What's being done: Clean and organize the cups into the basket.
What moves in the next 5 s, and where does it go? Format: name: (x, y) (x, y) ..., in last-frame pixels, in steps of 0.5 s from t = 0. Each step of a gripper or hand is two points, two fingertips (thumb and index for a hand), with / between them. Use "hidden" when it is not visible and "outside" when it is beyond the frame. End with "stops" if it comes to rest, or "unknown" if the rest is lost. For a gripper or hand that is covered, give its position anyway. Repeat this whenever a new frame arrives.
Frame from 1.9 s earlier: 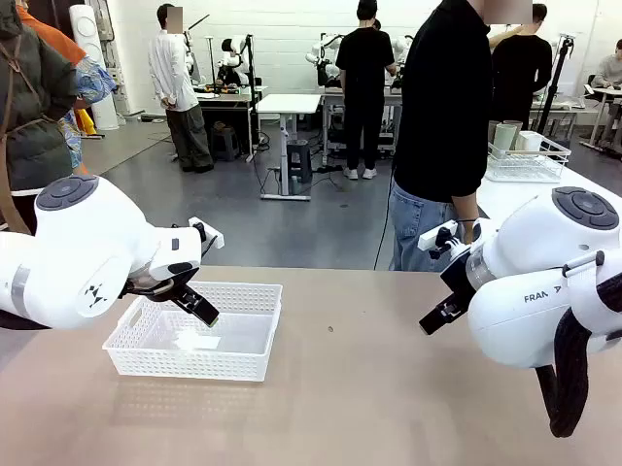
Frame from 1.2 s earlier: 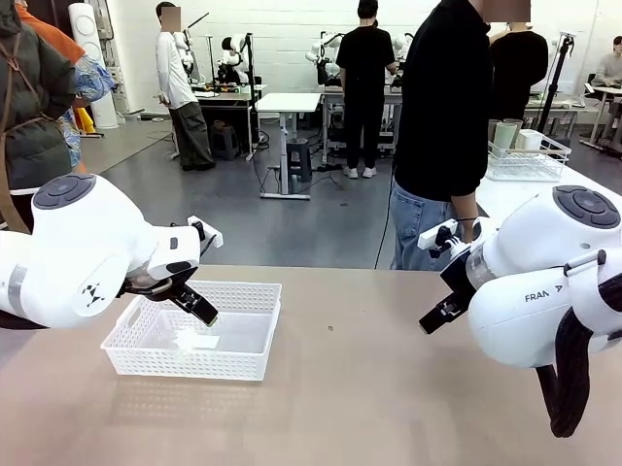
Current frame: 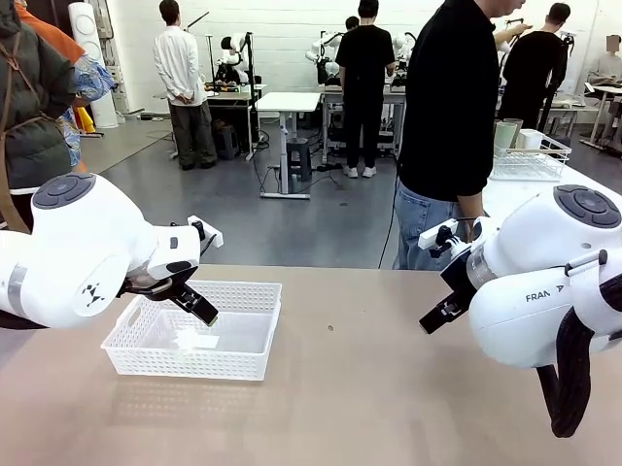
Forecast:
green cup: (503, 140) (503, 140) (503, 140) (503, 140) hidden hidden hidden (515, 115) (513, 112) (511, 108) (509, 105)
blue towel: hidden hidden hidden hidden hidden hidden hidden (523, 139) (517, 139) (511, 140) (508, 147)
hand on the right: (482, 242)/(477, 254) (482, 238)/(477, 251) (484, 234)/(480, 247) (488, 227)/(485, 240) outside outside outside (550, 99)/(565, 104) (544, 95)/(557, 98) (536, 90)/(547, 91) (540, 90)/(550, 93)
robot's left gripper: (211, 322)/(181, 300) (211, 322)/(181, 300) (202, 296)/(173, 272) (168, 285)/(142, 252) (165, 285)/(140, 252) (162, 247)/(147, 239) (98, 200)/(100, 228) (23, 202)/(27, 239) outside outside outside
robot's right gripper: (458, 305)/(425, 326) (458, 305)/(425, 326) (469, 280)/(435, 308) (518, 286)/(482, 330) (522, 287)/(486, 331) (531, 264)/(494, 281) (587, 264)/(579, 247) outside outside outside outside

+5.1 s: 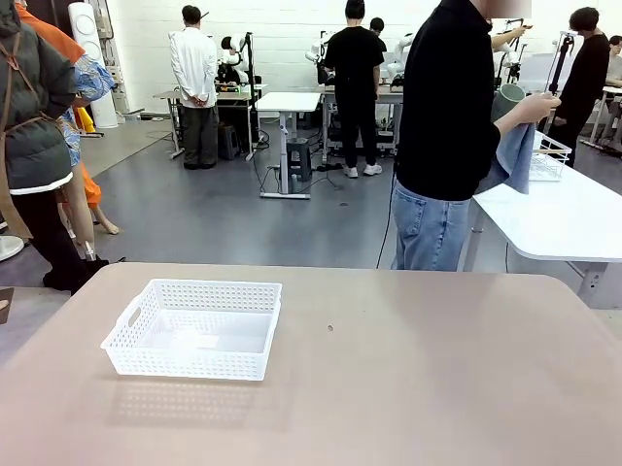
green cup: (509, 106) (516, 125) (561, 152) (508, 262) (476, 327) stops
blue towel: (510, 152) (507, 161) (515, 150) (513, 157) (508, 159) (497, 154) (486, 150) (482, 150) (481, 153) (489, 155) (495, 144)
hand on the right: (550, 94)/(561, 101) (541, 109)/(554, 113) (577, 136)/(597, 146) (527, 229)/(517, 246) (497, 261)/(474, 281) (497, 201)/(486, 215) (497, 141)/(499, 150) (498, 117)/(505, 123) (500, 117)/(509, 122) (508, 113)/(516, 118) (513, 114)/(519, 110)
hand on the left: outside (508, 109)/(520, 114) (525, 107)/(536, 116) (523, 112)/(532, 123) (517, 114)/(524, 126) (506, 111)/(513, 120) (494, 107)/(502, 115) (490, 106)/(498, 113) (492, 106)/(499, 113) (499, 105)/(506, 113) (499, 102)/(506, 109)
robot's left gripper: outside outside outside outside outside (4, 231)/outside (90, 276)/(55, 293) (129, 292)/(87, 301) (137, 313)/(93, 316) stops
robot's right gripper: outside outside outside outside outside outside (582, 300)/(600, 336) (567, 313)/(590, 351) (568, 307)/(590, 345) (550, 306)/(576, 348) (524, 317)/(550, 356)

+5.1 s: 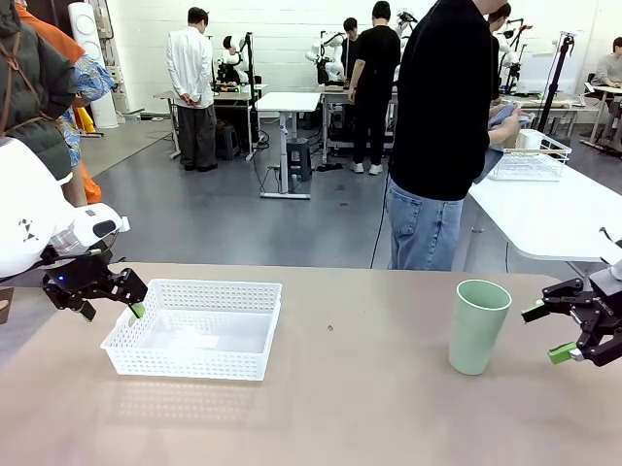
brown cup: hidden hidden hidden (507, 126) (520, 111) hidden hidden hidden hidden hidden (520, 110)
blue towel: (497, 142) (518, 137) (514, 137) (523, 139) (523, 133) (531, 135) (533, 136) (530, 137) (521, 131) (518, 127) (519, 126)
hand on the right: (514, 115)/(520, 108) (516, 114)/(525, 102) (513, 113)/(521, 101) (514, 110)/(522, 100) (495, 120)/(508, 115) (496, 116)/(509, 112) (500, 115)/(513, 111) (509, 107)/(522, 105) (516, 99)/(528, 94) (523, 97)/(536, 96) (530, 101)/(544, 106)
hand on the left: (499, 101)/(505, 109) outside outside (499, 103)/(509, 106) (511, 98)/(527, 94) (502, 103)/(517, 96) (505, 102)/(518, 97) (508, 106)/(520, 101) outside outside outside
robot's left gripper: (138, 315)/(94, 318) (138, 315)/(94, 318) (138, 315)/(94, 318) (138, 315)/(94, 318) (136, 318)/(92, 322) (138, 321)/(95, 323) (146, 335)/(103, 333) (148, 341)/(105, 338) (150, 345)/(107, 341) (149, 352)/(106, 346) (149, 355)/(107, 348)
robot's right gripper: (525, 319)/(549, 357) (520, 322)/(536, 350) (504, 317)/(518, 342) (506, 317)/(520, 343) (504, 335)/(521, 365) (501, 329)/(519, 358) (489, 332)/(507, 360) (484, 330)/(503, 358) (468, 329)/(488, 357) (457, 327)/(477, 354) (449, 328)/(468, 354)

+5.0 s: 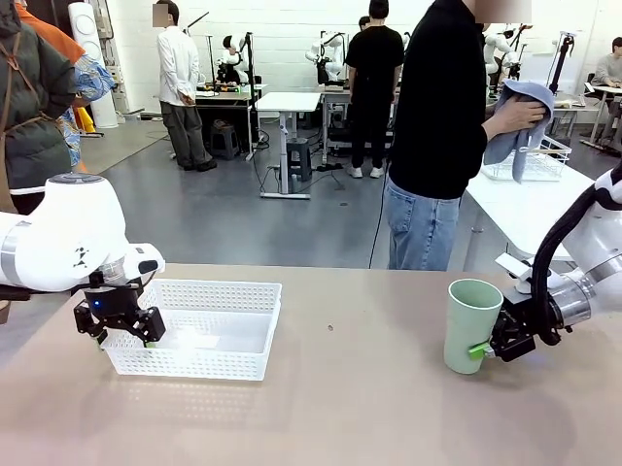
white plastic basket: (197, 330) (197, 330) (198, 330) (201, 330) (202, 332) (230, 335) (265, 340) (298, 339) (306, 337) stops
green cup: (471, 326) (470, 325) (469, 324) (470, 324) (470, 323) (497, 296) (531, 262) (527, 274) (526, 273) (482, 254) (398, 233)
robot's left gripper: (149, 355)/(107, 348) (141, 359)/(115, 355) (136, 357)/(119, 354) (128, 354)/(125, 354) (128, 354)/(125, 354) (147, 357)/(145, 356) (186, 362)/(184, 362) (221, 362)/(218, 362) (233, 358)/(230, 358) stops
robot's right gripper: (449, 328)/(468, 354) (449, 334)/(460, 350) (449, 338)/(455, 346) (450, 341)/(451, 343) (448, 334)/(458, 348) (474, 306)/(490, 329) (501, 274)/(517, 296) (497, 285)/(513, 308) (497, 284)/(513, 307) (466, 265)/(479, 287) (407, 246)/(406, 265)

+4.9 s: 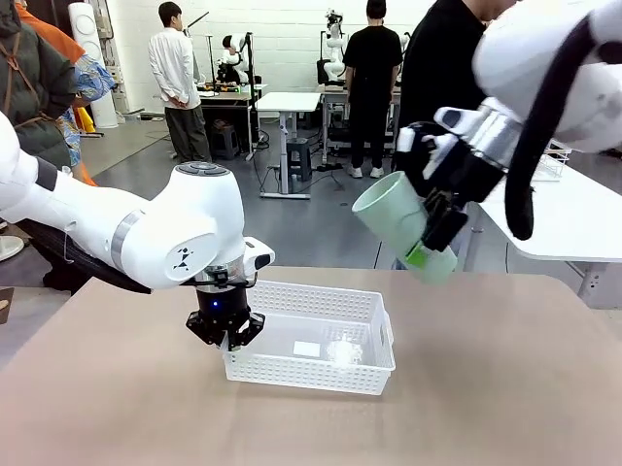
green cup: (404, 227) (374, 255) (352, 290) (347, 317) (347, 317) (342, 324) (334, 336) (331, 345) (334, 350) (337, 355) (338, 355)
robot's right gripper: (410, 244)/(412, 263) (387, 269)/(383, 286) (362, 303)/(361, 319) (360, 324)/(365, 342) (359, 322)/(363, 341) (351, 325)/(355, 346) (344, 338)/(346, 361) (341, 347)/(342, 369) (342, 343)/(344, 367) (346, 337)/(348, 362) (396, 338)/(406, 374)

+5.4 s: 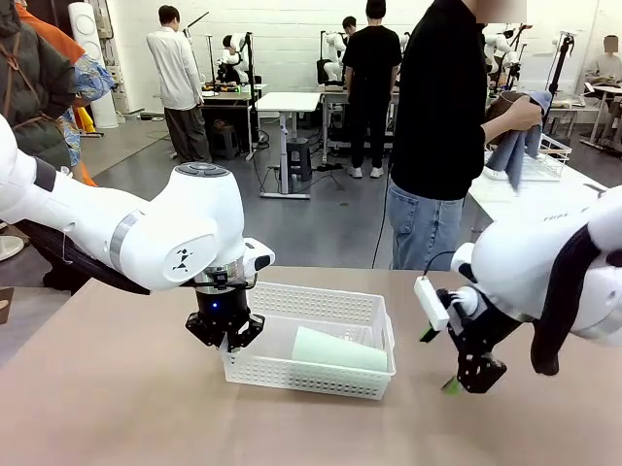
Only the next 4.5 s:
brown cup: (507, 115) (514, 122) (518, 124) (524, 161) (501, 233) (478, 304) (471, 333) stops
blue towel: (520, 138) (525, 134) (520, 138) (508, 150) (512, 152) (516, 154) (517, 153) (511, 146) (492, 135) (485, 133)
hand on the right: (528, 98)/(541, 110) (531, 105)/(547, 113) (533, 108)/(549, 115) (544, 138)/(559, 148) (518, 198)/(521, 216) (492, 258)/(483, 285) (507, 266)/(511, 291) (523, 164)/(531, 176) (504, 111)/(512, 116) (490, 113)/(499, 119)
hand on the left: outside outside (507, 107)/(520, 110) (509, 116)/(519, 123) (516, 116)/(525, 124) (522, 117)/(532, 124) (524, 115)/(534, 121) (515, 109)/(525, 114) (496, 103)/(503, 108) (484, 104)/(492, 109)
robot's right gripper: (425, 348)/(446, 396) (425, 337)/(445, 385) (424, 336)/(444, 384) (443, 301)/(459, 350) (549, 278)/(564, 332) (617, 320)/outside (617, 319)/outside stops

